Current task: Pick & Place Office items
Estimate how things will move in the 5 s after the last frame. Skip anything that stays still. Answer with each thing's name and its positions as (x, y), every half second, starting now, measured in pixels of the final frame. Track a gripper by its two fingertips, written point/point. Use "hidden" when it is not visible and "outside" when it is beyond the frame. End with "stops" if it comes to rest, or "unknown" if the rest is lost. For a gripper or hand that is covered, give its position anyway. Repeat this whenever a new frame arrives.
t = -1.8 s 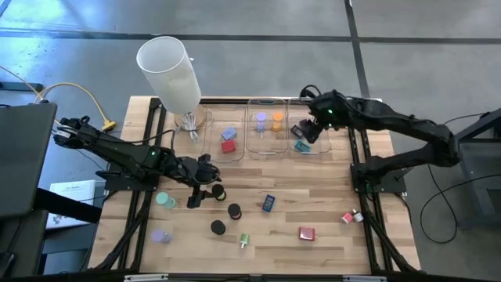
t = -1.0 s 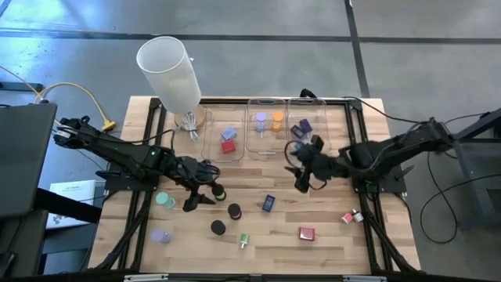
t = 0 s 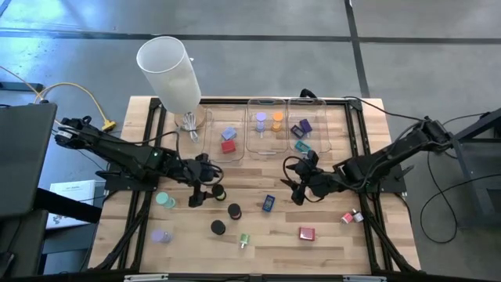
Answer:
green sand timer with black caps: (219, 193) (219, 193) (219, 193) (219, 193) (219, 193) (219, 193) (224, 188) (232, 183) (245, 181) (251, 181) (254, 179)
robot's left gripper: (219, 176)/(217, 195) (220, 180)/(218, 199) (220, 182)/(219, 201) (221, 182)/(219, 200) (221, 186)/(221, 197) (222, 185)/(222, 193) (223, 180)/(224, 189) (236, 174)/(237, 184) (250, 174)/(251, 184) (255, 174)/(255, 185) (259, 169)/(259, 181)
robot's right gripper: (280, 179)/(285, 168) (280, 180)/(285, 168) (280, 180)/(285, 168) (280, 180)/(285, 168) (280, 180)/(285, 168) (280, 180)/(285, 168) (280, 181)/(285, 170) (276, 186)/(280, 175) (267, 191)/(271, 178) (269, 192)/(273, 178) (270, 187)/(275, 174)

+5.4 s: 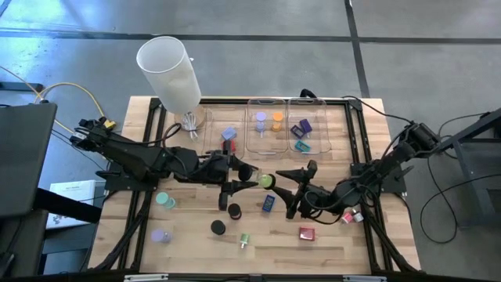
robot's right gripper: (270, 187)/(276, 173) (270, 186)/(281, 164) (267, 195)/(273, 176) (263, 189)/(270, 171) (258, 188)/(267, 173) (255, 186)/(268, 176) (254, 182)/(267, 172) (254, 180)/(262, 173) (255, 178)/(262, 172) (255, 176)/(261, 169) (255, 171)/(262, 164)

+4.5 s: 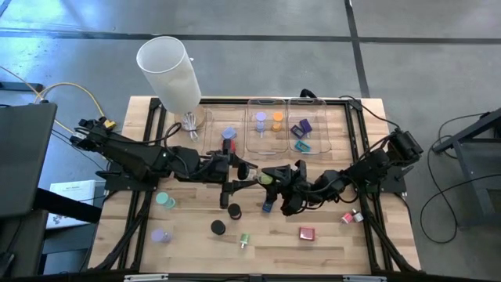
green sand timer with black caps: (256, 175) (256, 173) (256, 172) (257, 169) (259, 161) (262, 152) (267, 145) (276, 141) (276, 138) (272, 134) hidden
robot's left gripper: (259, 169)/(259, 182) (259, 168)/(259, 182) (258, 169)/(258, 183) (257, 170)/(257, 184) (252, 169)/(252, 182) (248, 176)/(247, 189) (239, 177)/(239, 190) (232, 172)/(231, 185) (225, 168)/(226, 180) (220, 167)/(220, 179) (217, 167)/(218, 179)
robot's right gripper: (255, 176)/(261, 169) (255, 170)/(262, 163) (255, 170)/(261, 163) (257, 168)/(263, 161) (262, 166)/(268, 160) (265, 158)/(271, 150) (268, 153)/(272, 143) (280, 152)/(284, 142) (282, 143)/(285, 134) (277, 141)/(281, 133) (277, 142)/(282, 136)

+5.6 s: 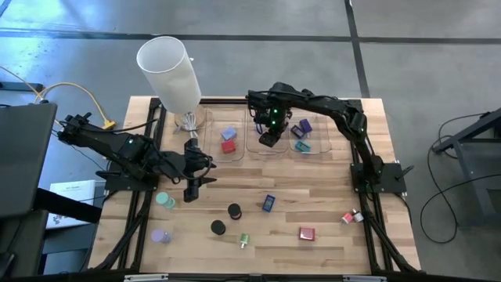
robot's left gripper: (217, 167)/(217, 179) (216, 167)/(217, 179) (215, 169)/(216, 181) (215, 170)/(216, 181) (215, 169)/(216, 181) (215, 169)/(216, 181) (215, 170)/(215, 182) (212, 177)/(212, 189) (213, 181)/(213, 192) (220, 188)/(220, 199) (219, 191)/(219, 202)
robot's right gripper: (274, 144)/(278, 137) (274, 146)/(278, 140) (276, 148)/(280, 142) (281, 148)/(285, 142) (277, 147)/(282, 138) (278, 142)/(284, 132) (278, 147)/(285, 137) (293, 188)/(295, 171) (310, 217)/(312, 201) (303, 231)/(307, 215) (300, 237)/(305, 216)

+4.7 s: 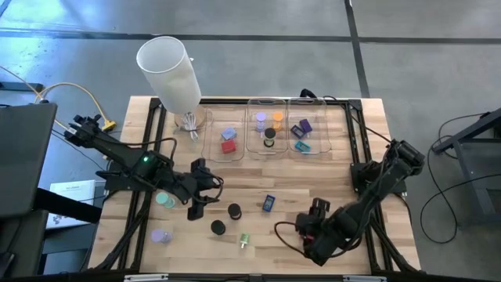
red rectangular block: (307, 233) (307, 233) (307, 233) (307, 233) hidden hidden hidden hidden hidden (259, 245) (248, 236)
robot's left gripper: (220, 188)/(220, 200) (218, 193)/(217, 205) (218, 197)/(217, 209) (221, 198)/(219, 210) (222, 198)/(220, 211) (222, 198)/(221, 210) (222, 198)/(221, 210) (222, 198)/(221, 210) (222, 198)/(220, 210) (227, 212)/(223, 224) (231, 222)/(225, 235)
robot's right gripper: (302, 236)/(306, 220) (298, 242)/(304, 218) (302, 247)/(305, 226) (306, 242)/(307, 225) (312, 239)/(312, 222) (310, 239)/(308, 222) (306, 239)/(304, 223) (305, 237)/(305, 227) (289, 246)/(289, 235) (254, 256)/(248, 245) (250, 245)/(243, 235)

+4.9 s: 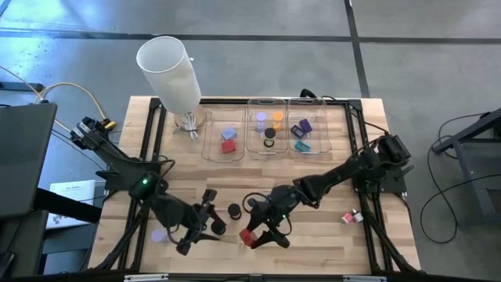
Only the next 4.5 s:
robot's left gripper: (228, 225)/(222, 238) (239, 218)/(233, 230) (246, 226)/(240, 239) (251, 222)/(245, 234) (249, 223)/(243, 235) (250, 224)/(238, 243) (253, 223)/(242, 242) (258, 222)/(247, 241) (258, 222)/(252, 233) (255, 227)/(251, 234)
robot's right gripper: (250, 246)/(244, 236) (249, 241)/(242, 231) (248, 238)/(242, 228) (250, 238)/(243, 228) (249, 237)/(243, 227) (249, 237)/(243, 227) (250, 237)/(243, 227) (250, 237)/(243, 227) (250, 237)/(243, 227) (249, 237)/(241, 224)

